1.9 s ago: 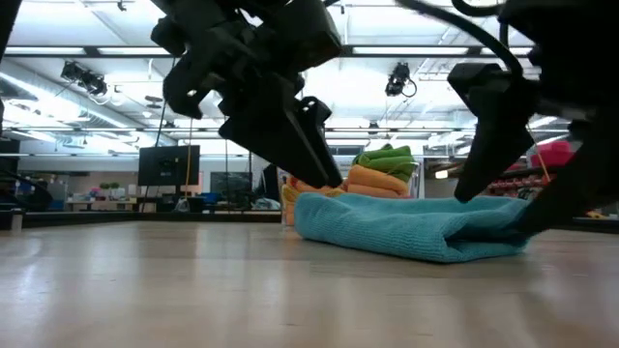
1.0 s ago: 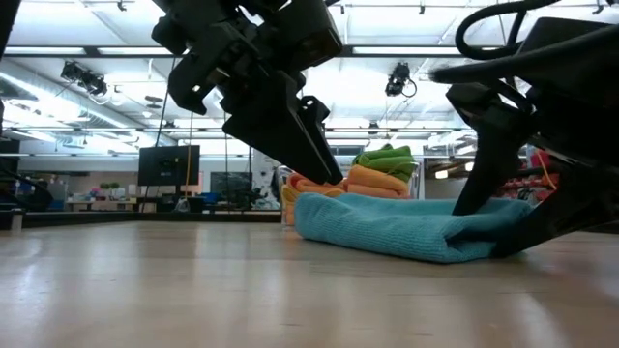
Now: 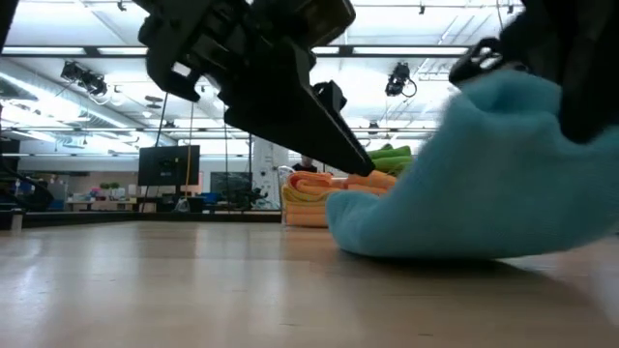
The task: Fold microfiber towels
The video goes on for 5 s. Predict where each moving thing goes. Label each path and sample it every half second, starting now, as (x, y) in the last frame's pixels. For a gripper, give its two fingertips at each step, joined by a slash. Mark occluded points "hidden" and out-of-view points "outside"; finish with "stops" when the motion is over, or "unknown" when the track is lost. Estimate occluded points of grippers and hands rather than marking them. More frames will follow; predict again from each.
teal microfiber towel: (488, 179) (495, 166) (502, 152) (511, 165) (501, 192) (492, 216) (487, 224) (484, 223) (481, 224) stops
robot's left gripper: (373, 171)/(361, 168) (380, 255)/(368, 264) (348, 194)/(337, 198) (364, 246)/(356, 255) (364, 245)/(357, 253) (361, 248)/(354, 255) (360, 248)/(353, 255) (309, 174)/(298, 176) (433, 144)/(441, 144) (400, 207)/(414, 216) (393, 212)/(411, 226)
robot's right gripper: (562, 146)/(559, 147) (502, 152)/(501, 153) (574, 83)/(572, 85) (579, 37)/(576, 40) (462, 141)/(461, 142) (422, 194)/(422, 194) (429, 231)/(416, 232) (426, 235)/(410, 235) (424, 234)/(410, 235) (419, 232)/(407, 232) (413, 114)/(404, 126)

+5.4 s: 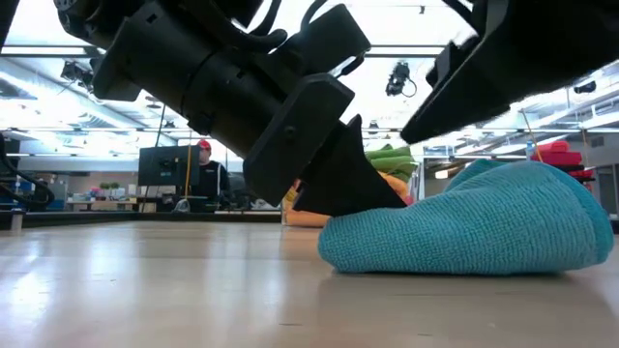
teal microfiber towel: (476, 223) (476, 223) (503, 237) (514, 233) (519, 238) (522, 233) (524, 233) (524, 234) (522, 239) (474, 226) (444, 219)
robot's left gripper: (395, 211)/(413, 223) (395, 210)/(414, 223) (394, 215)/(413, 228) (393, 216)/(411, 230) (392, 217)/(411, 231) (393, 217)/(410, 231) (392, 218)/(408, 233) (394, 213)/(412, 229) (394, 165)/(402, 179) (377, 160)/(378, 173) (382, 164)/(381, 180)
robot's right gripper: (421, 122)/(402, 135) (446, 158)/(415, 174) (511, 265)/(471, 251) (486, 186)/(464, 191) (516, 220)/(492, 226) (564, 226)/(522, 229) (538, 151)/(498, 163) (464, 166)/(444, 175) (497, 240)/(484, 237) (452, 233)/(467, 231) (436, 173)/(446, 171)

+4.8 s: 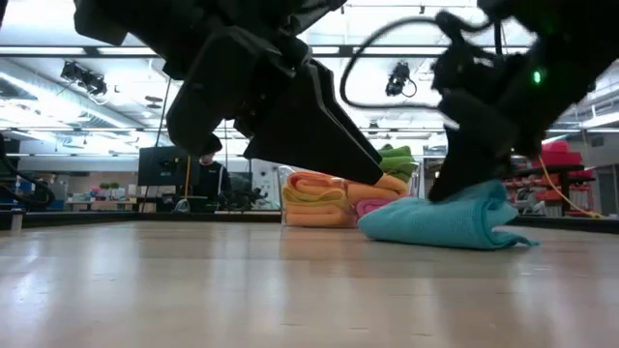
teal microfiber towel: (445, 218) (443, 219) (443, 219) (443, 219) (443, 219) (437, 221) (423, 211) (388, 161) (354, 133) (338, 146) (322, 159)
robot's left gripper: (379, 163)/(380, 178) (378, 174)/(379, 189) (375, 177)/(376, 192) (361, 192)/(359, 209) (357, 196)/(353, 213) (356, 196)/(353, 214) (332, 210)/(324, 227) (282, 158)/(279, 161) (246, 129)/(245, 129) (221, 107)/(220, 107) (204, 92)/(204, 92)
robot's right gripper: (432, 206)/(444, 204) (469, 157)/(457, 152) (531, 229)/(468, 189) (512, 237)/(452, 194) (515, 249)/(459, 204) (482, 246)/(449, 220) (451, 224)/(447, 220) (405, 138)/(404, 135) (347, 109)/(347, 107) (332, 121)/(332, 119) (321, 152)/(321, 150)

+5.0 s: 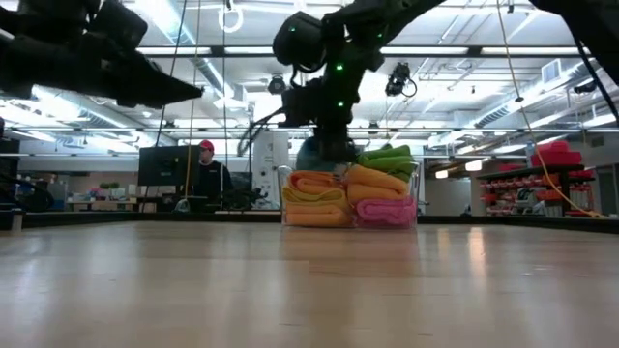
teal microfiber towel: (322, 159) (335, 128) (316, 168) stops
robot's left gripper: (204, 92)/(204, 92) (200, 79)/(199, 79) (198, 76)/(197, 75) (198, 78)/(196, 77) (198, 78)/(197, 77) (190, 67)/(189, 66) (174, 47)/(173, 45) (160, 26)/(159, 24) (155, 28)/(154, 27) (160, 53)/(159, 52) (162, 66)/(159, 62)
robot's right gripper: (321, 152)/(321, 150) (334, 115)/(333, 113) (316, 170)/(315, 168) (306, 183)/(305, 176) (313, 152)/(314, 144) (338, 119)/(342, 120) (381, 85)/(380, 94) (446, 39)/(437, 53) (477, 31)/(463, 48) (481, 60)/(467, 76) (484, 59)/(469, 75)

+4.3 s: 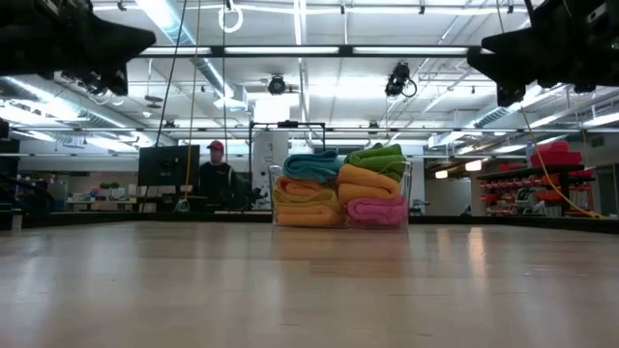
robot's left gripper: (158, 37)/(156, 35) (161, 57)/(159, 55) (163, 67)/(158, 61) stops
robot's right gripper: (479, 44)/(465, 60) (484, 59)/(469, 75) stops

